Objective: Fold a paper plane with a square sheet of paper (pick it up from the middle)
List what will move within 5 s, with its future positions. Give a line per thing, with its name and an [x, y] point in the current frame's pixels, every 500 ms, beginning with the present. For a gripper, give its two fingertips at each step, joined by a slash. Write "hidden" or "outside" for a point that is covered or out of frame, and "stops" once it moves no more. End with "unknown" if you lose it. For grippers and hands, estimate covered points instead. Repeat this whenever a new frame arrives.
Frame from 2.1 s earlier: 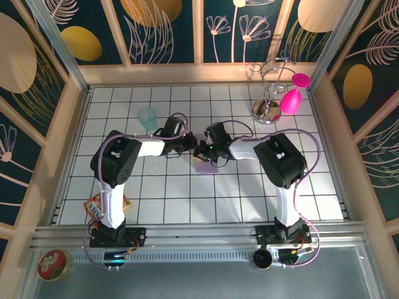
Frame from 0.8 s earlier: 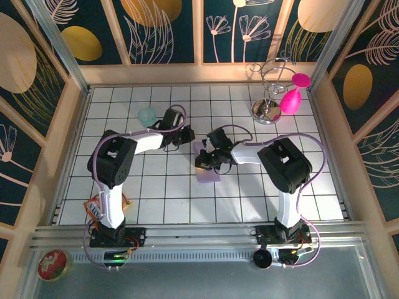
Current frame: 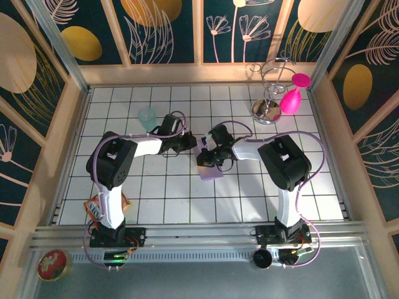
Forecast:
robot's left gripper: [196, 144]/[196, 144] [194, 145]/[194, 145] [193, 145]/[193, 145] [194, 143]/[194, 143] [192, 136]/[196, 135] [194, 154]/[198, 152] [194, 155]/[198, 153] [195, 153]/[199, 151] [196, 152]/[200, 150] [196, 153]/[201, 151] [198, 147]/[201, 145]
robot's right gripper: [197, 164]/[197, 164] [195, 164]/[195, 164] [197, 171]/[197, 171] [202, 180]/[202, 180] [213, 151]/[217, 153] [217, 160]/[222, 163] [216, 166]/[222, 169] [219, 168]/[226, 171] [218, 171]/[223, 173] [217, 171]/[220, 172] [217, 169]/[217, 169]

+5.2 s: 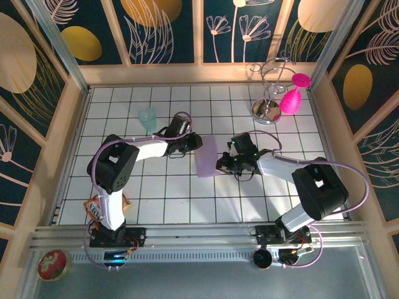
robot's left gripper: [198, 144]/[200, 143] [196, 147]/[197, 146] [197, 147]/[197, 146] [197, 147]/[197, 146] [197, 147]/[197, 146] [197, 147]/[197, 146] [197, 147]/[197, 146] [192, 145]/[195, 144] [182, 139]/[185, 137] [193, 147]/[193, 147] [196, 156]/[196, 156]
robot's right gripper: [216, 168]/[216, 168] [211, 164]/[211, 164] [204, 159]/[204, 159] [202, 158]/[202, 158] [201, 159]/[201, 159] [201, 159]/[201, 159] [201, 160]/[201, 160] [199, 159]/[201, 160] [196, 157]/[201, 160] [201, 160]/[201, 160] [201, 160]/[201, 160]

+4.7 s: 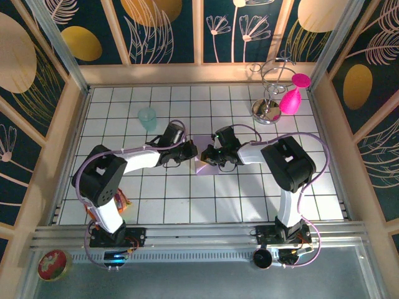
robot's left gripper: [196, 152]/[196, 152] [195, 158]/[195, 158] [195, 158]/[195, 158] [195, 158]/[195, 158] [204, 159]/[204, 159] [203, 166]/[203, 166] [202, 167]/[202, 167] [191, 177]/[191, 177] [201, 164]/[201, 164] [198, 168]/[198, 168] [199, 168]/[199, 168]

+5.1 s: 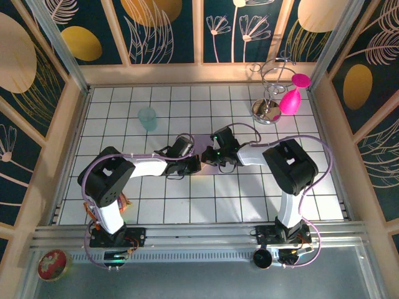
purple sheet of paper: [206, 155] [206, 155] [206, 155] [206, 155] [206, 155] [206, 155] [206, 154] [207, 146] [205, 132] [203, 132] [200, 132]
robot's left gripper: [199, 168]/[199, 168] [198, 168]/[198, 168] [200, 161]/[204, 160] [199, 155]/[205, 152] [198, 157]/[203, 153] [198, 156]/[203, 153] [197, 156]/[203, 153] [187, 149]/[193, 142] [194, 143]/[199, 136] [198, 139]/[200, 135] [198, 139]/[198, 139]
robot's right gripper: [202, 160]/[202, 160] [215, 151]/[215, 151] [220, 148]/[222, 149] [210, 156]/[214, 159] [209, 157]/[213, 160] [208, 157]/[210, 159] [206, 155]/[207, 156] [209, 141]/[209, 141] [208, 132]/[208, 132] [207, 135]/[207, 135] [213, 133]/[215, 137]

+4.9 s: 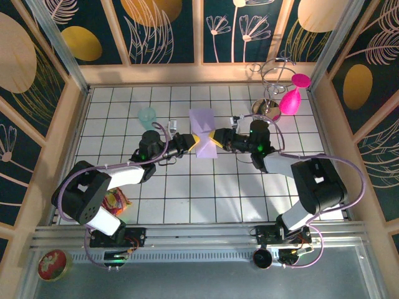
purple sheet of paper: [204, 133] [187, 129] [185, 137] [184, 145] [183, 150] [183, 150] [184, 151] [194, 153] stops
robot's left gripper: [198, 139]/[199, 139] [186, 130]/[186, 130] [179, 141]/[179, 141] [185, 157]/[188, 157] [181, 148]/[193, 147] [155, 158]/[168, 150] [150, 158]/[167, 148] [163, 162]/[177, 154] [179, 164]/[190, 159] [181, 166]/[189, 162] [187, 165]/[192, 163]
robot's right gripper: [209, 135]/[210, 137] [227, 127]/[236, 132] [232, 131]/[241, 137] [234, 131]/[243, 137] [226, 138]/[235, 143] [184, 151]/[190, 153] [181, 158]/[187, 159] [201, 158]/[206, 159] [204, 149]/[209, 151] [201, 155]/[205, 157] [201, 155]/[205, 158]

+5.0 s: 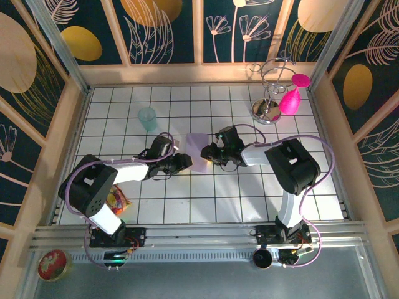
robot's left gripper: [187, 165]/[192, 163] [189, 160]/[193, 158] [189, 159]/[192, 157] [189, 157]/[191, 156] [190, 157]/[190, 157] [185, 159]/[185, 159] [185, 162]/[185, 161] [186, 160]/[187, 158] [187, 160]/[187, 160] [188, 154]/[188, 154] [189, 152]/[189, 151]
robot's right gripper: [201, 155]/[205, 158] [201, 155]/[205, 158] [201, 155]/[205, 157] [202, 155]/[205, 157] [202, 155]/[206, 157] [200, 147]/[205, 149] [193, 162]/[198, 163] [194, 164]/[199, 165] [195, 154]/[205, 154] [186, 163]/[197, 156] [188, 170]/[199, 161]

